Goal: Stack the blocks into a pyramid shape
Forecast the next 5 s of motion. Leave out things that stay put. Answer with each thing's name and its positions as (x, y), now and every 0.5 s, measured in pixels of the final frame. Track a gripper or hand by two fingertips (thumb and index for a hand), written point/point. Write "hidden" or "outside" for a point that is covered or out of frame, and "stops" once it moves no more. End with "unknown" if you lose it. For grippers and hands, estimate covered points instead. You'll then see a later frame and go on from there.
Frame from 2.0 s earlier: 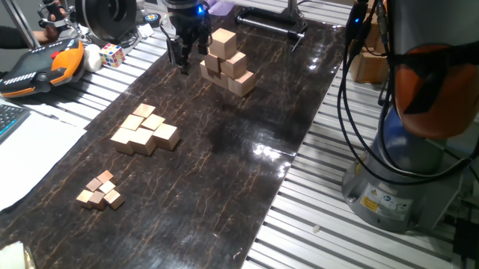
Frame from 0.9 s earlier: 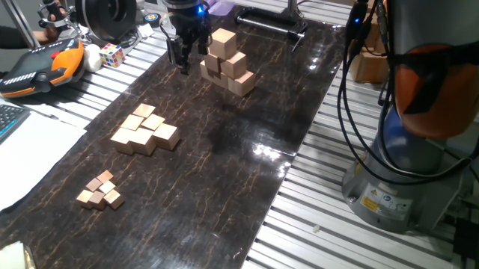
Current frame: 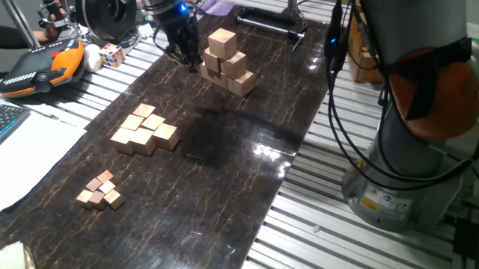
human hand: (58, 16)/(59, 7) (58, 16)/(59, 7) (55, 14)/(58, 6) (52, 9)/(56, 2) outside outside (34, 12)/(38, 7) (40, 14)/(44, 7) (42, 15)/(47, 7) (45, 16)/(50, 7) (46, 16)/(52, 7)
gripper: (195, 71)/(199, 62) (197, 67)/(197, 67) (197, 67)/(197, 67) (197, 67)/(197, 67) (197, 67)/(197, 67) (195, 69)/(195, 69) (169, 93)/(177, 84) (154, 120)/(171, 102) (154, 128)/(171, 108) (157, 135)/(173, 115) (158, 137)/(174, 118)

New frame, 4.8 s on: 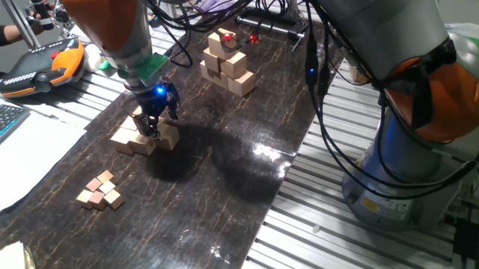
wooden cube: (166, 137) (166, 137) (166, 137) (166, 137) (168, 135) (171, 132) (174, 129) (187, 118) (199, 111) (208, 110) (209, 111)
human hand: (46, 16)/(52, 7) (46, 16)/(52, 7) (45, 16)/(51, 6) (43, 14)/(49, 5) (42, 12)/(48, 4) (42, 12)/(48, 4) (41, 11)/(48, 4) (47, 10)/(46, 3) (52, 9)/(47, 2) (57, 9)/(52, 2) (59, 10)/(54, 2)
gripper: (158, 137)/(174, 117) (158, 137)/(174, 118) (158, 137)/(174, 118) (158, 137)/(174, 118) (158, 140)/(174, 121) (162, 140)/(175, 125) (169, 133)/(180, 120) (183, 120)/(194, 108) (194, 112)/(204, 100) (202, 114)/(211, 101) (206, 114)/(215, 102)

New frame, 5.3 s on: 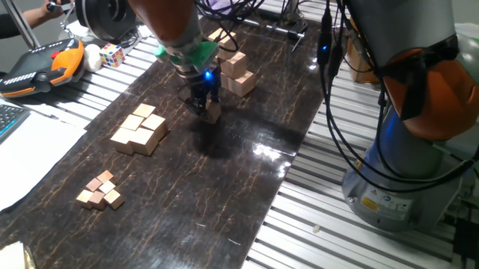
human hand: (60, 10)/(55, 3) (60, 10)/(55, 3) (58, 9)/(52, 2) (49, 9)/(43, 2) (42, 11)/(36, 3) (36, 11)/(31, 3) (30, 11)/(26, 4) stops
gripper: (206, 116)/(215, 104) (206, 116)/(215, 103) (203, 114)/(215, 99) (190, 111)/(202, 95) (174, 118)/(188, 102) (161, 119)/(177, 104) (152, 121)/(168, 105) (149, 124)/(165, 107) stops

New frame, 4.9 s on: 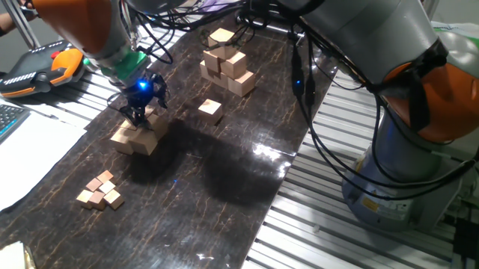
human hand: (30, 13)/(26, 5) (29, 13)/(25, 5) (29, 13)/(25, 5) (28, 13)/(25, 5) (30, 14)/(26, 6) (32, 15)/(29, 6) (34, 13)/(32, 4) (37, 13)/(34, 4) stops
gripper: (147, 124)/(164, 106) (148, 125)/(163, 107) (148, 126)/(163, 108) (148, 127)/(163, 109) (147, 129)/(163, 110) (149, 132)/(165, 114) (151, 129)/(163, 116) (157, 120)/(166, 109) (158, 115)/(167, 106) (148, 123)/(164, 105) (151, 127)/(164, 108)

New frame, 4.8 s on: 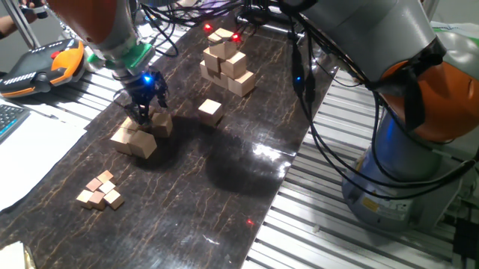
wooden cube: (161, 125) (161, 125) (161, 125) (165, 118) (175, 105) (184, 101) (194, 103) (195, 104) stops
human hand: (34, 14)/(34, 4) (36, 15)/(40, 5) (37, 15)/(40, 5) (37, 13)/(37, 4) (41, 10)/(38, 2) (46, 9)/(41, 2) (52, 9)/(46, 2) stops
gripper: (150, 125)/(164, 107) (152, 128)/(165, 110) (155, 129)/(164, 114) (158, 121)/(168, 108) (166, 106)/(176, 94) (179, 104)/(189, 91) (187, 105)/(197, 93) (190, 106)/(200, 94) stops

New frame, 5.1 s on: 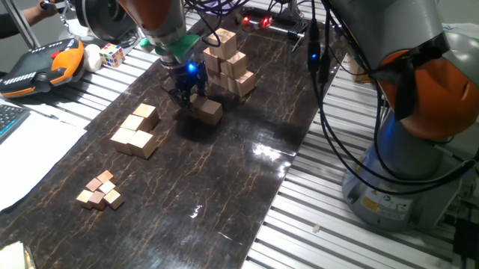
human hand: (55, 10)/(49, 2) (55, 10)/(49, 2) (55, 10)/(49, 2) (54, 10)/(48, 2) (45, 8)/(40, 2) (34, 9)/(30, 2) (25, 12)/(21, 4) (17, 18)/(14, 10) (15, 24)/(11, 17) (16, 27)/(12, 20) (20, 27)/(17, 19)
gripper: (191, 109)/(202, 98) (190, 110)/(202, 96) (189, 110)/(201, 97) (189, 110)/(202, 96) (185, 106)/(199, 90) (167, 105)/(183, 89) (149, 108)/(168, 92) (137, 124)/(158, 107) (128, 140)/(149, 119) (132, 142)/(151, 121) (133, 146)/(153, 126)

